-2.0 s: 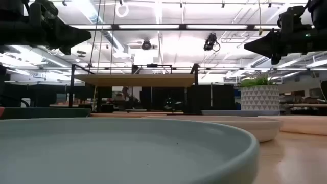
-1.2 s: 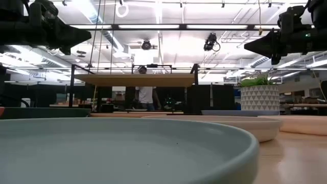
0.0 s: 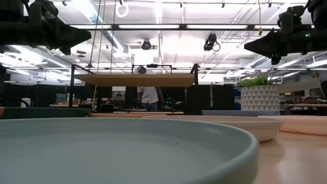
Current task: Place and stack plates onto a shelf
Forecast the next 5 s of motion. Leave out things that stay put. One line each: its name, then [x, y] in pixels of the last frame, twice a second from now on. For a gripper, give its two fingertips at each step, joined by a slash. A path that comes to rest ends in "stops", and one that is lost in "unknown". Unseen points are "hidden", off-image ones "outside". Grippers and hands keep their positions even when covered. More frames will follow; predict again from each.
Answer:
peach orange plate: [129, 120] [129, 120] [129, 120] [129, 120] [129, 120] [129, 120] [129, 120] [129, 120] [129, 120] [129, 120] [143, 120]
robot's left gripper: [92, 37]/[91, 36] [92, 37]/[91, 35] [88, 18]/[87, 14] outside [105, 36]/[103, 29] [99, 41]/[98, 34] [73, 76]/[75, 72] [72, 98]/[77, 98] [70, 104]/[75, 108] [64, 111]/[68, 114] [64, 112]/[64, 112]
robot's right gripper: [243, 47]/[243, 47] [243, 47]/[243, 47] [244, 38]/[244, 38] [242, 28]/[242, 28] [238, 21]/[237, 22] [214, 43]/[214, 44] [207, 55]/[206, 55] stops

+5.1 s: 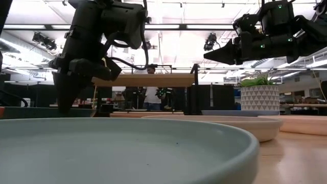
dark green plate: [47, 115] [63, 88] [93, 64] [110, 62] [126, 61] [129, 63] [122, 68] [121, 69] stops
robot's left gripper: [62, 112]/[62, 112] [77, 80]/[77, 80] outside [129, 16]/[129, 15] [137, 45]/[137, 45] [135, 53]/[135, 53] [126, 62]/[126, 62] [125, 64]/[125, 64] [125, 63]/[126, 63] [129, 43]/[131, 42] [98, 42]/[94, 36]

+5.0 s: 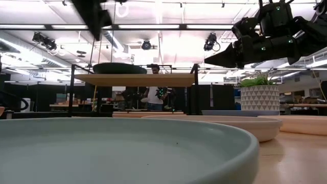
terracotta red plate: [1, 112] [1, 112] [1, 112] hidden hidden hidden hidden [66, 8] [110, 15] [119, 38] [119, 61]
robot's left gripper: [98, 42]/[94, 36] [67, 76]/[53, 69] [10, 108]/outside outside outside outside outside [62, 28]/[62, 28] [98, 25]/[98, 24] [98, 40]/[98, 40] [100, 58]/[100, 58]
robot's right gripper: [205, 60]/[205, 61] [205, 57]/[205, 57] [204, 53]/[204, 53] stops

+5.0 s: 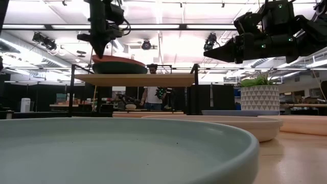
dark green plate: [120, 69] [121, 69] [122, 68] [122, 68] [120, 68] [115, 68] [112, 68] stops
terracotta red plate: [119, 62] [121, 64] [122, 64] [122, 64] [120, 64] [115, 65] [112, 65] stops
robot's left gripper: [100, 58]/[100, 58] [103, 58]/[105, 58] [124, 53]/[125, 52] [148, 54]/[150, 54] [153, 66]/[155, 68] [143, 69]/[144, 72] [157, 57]/[157, 57] [141, 62]/[138, 56] [132, 93]/[131, 93] [139, 109]/[135, 112] [129, 121]/[126, 124]
robot's right gripper: [204, 54]/[204, 54] [204, 54]/[204, 54] [204, 54]/[204, 54] [204, 53]/[204, 53] [204, 53]/[204, 53] [204, 54]/[204, 54] [205, 61]/[205, 61] [207, 63]/[207, 63] stops

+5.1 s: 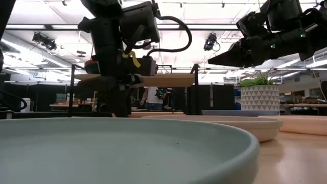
peach orange plate: [149, 120] [142, 93] [164, 25] [163, 51] [167, 61] [164, 64] [164, 67] [165, 70] stops
robot's left gripper: [129, 122]/[126, 123] [128, 87]/[127, 87] [160, 16]/[160, 16] [165, 44]/[165, 44] [166, 57]/[165, 57] [161, 60]/[161, 60] [160, 65]/[160, 65] [167, 47]/[165, 45] [142, 76]/[140, 71] [124, 92]/[121, 85] [124, 106]/[120, 102]

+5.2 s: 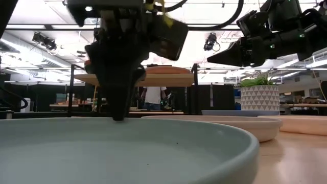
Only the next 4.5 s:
light blue-green plate: [110, 155] [107, 94] [105, 115] [104, 155] stops
pale pink plate: [212, 129] [212, 129] [212, 129] [212, 129] [212, 129] [212, 129] [207, 118] [195, 90] [170, 38] [163, 42]
robot's left gripper: [123, 120]/[119, 118] [127, 117]/[125, 116] [129, 107]/[127, 106] [145, 104]/[138, 107] [153, 109]/[137, 112] [152, 119]/[136, 122] [146, 122]/[145, 122] [146, 91]/[146, 91] [144, 31]/[144, 31] [161, 43]/[161, 43]

